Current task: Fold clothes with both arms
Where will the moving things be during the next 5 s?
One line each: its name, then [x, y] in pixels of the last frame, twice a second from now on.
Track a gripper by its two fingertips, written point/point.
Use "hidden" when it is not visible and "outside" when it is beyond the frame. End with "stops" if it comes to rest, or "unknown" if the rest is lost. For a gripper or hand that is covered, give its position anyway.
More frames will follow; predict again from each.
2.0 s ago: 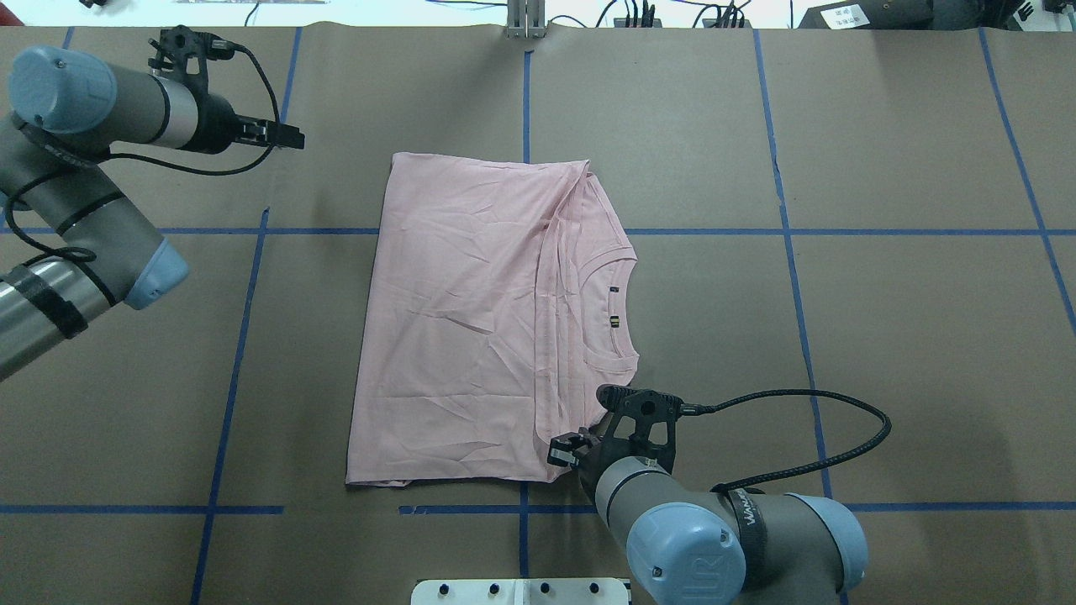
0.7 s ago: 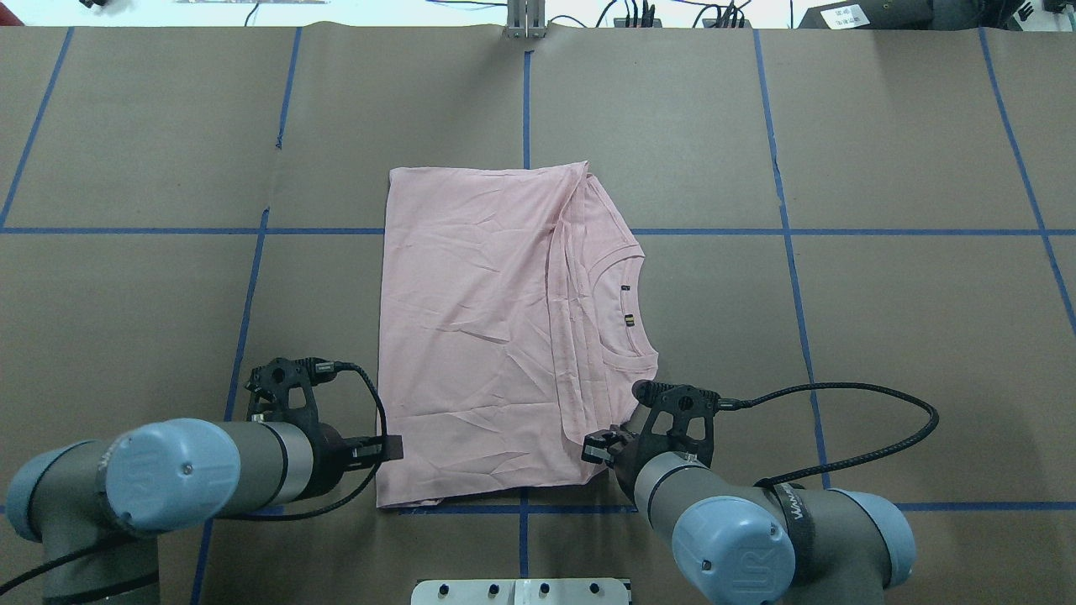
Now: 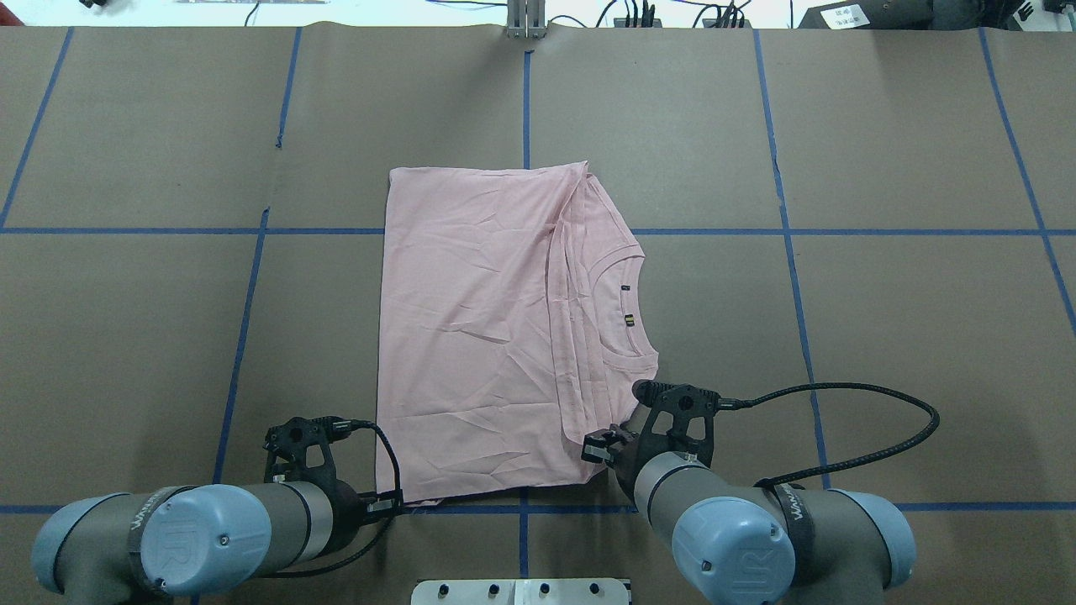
pink t-shirt: [503, 333] [503, 333] [503, 333] [503, 333] [506, 337] [520, 366] [535, 388] [535, 353] [534, 347] stops
robot's left gripper: [370, 505]/[398, 500] [372, 507]/[399, 502] [372, 506]/[399, 502] [386, 505]/[391, 504] [388, 499]/[389, 498] [400, 506]/[400, 506] [394, 480]/[395, 480] [392, 365]/[393, 365] [383, 269]/[398, 269] [319, 161]/[374, 168] [301, 153]/[365, 165]
robot's right gripper: [612, 431]/[614, 432] [612, 431]/[614, 432] [611, 431]/[614, 431] [611, 431]/[613, 431] [610, 430]/[612, 431] [634, 441]/[636, 441] [640, 442]/[643, 443] [623, 358]/[625, 359] [620, 268]/[625, 269] [613, 171]/[663, 178] [636, 146]/[697, 149]

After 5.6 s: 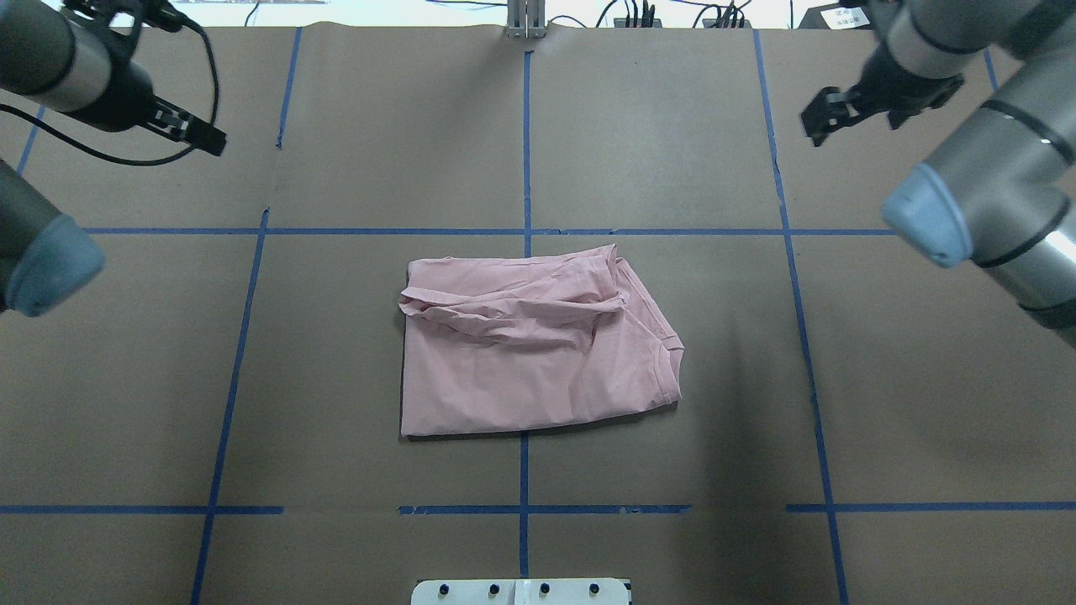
robot's left gripper: [146, 115]/[210, 146] outside outside outside outside outside outside outside stops
robot's right gripper: [830, 141]/[901, 124] outside outside outside outside stops

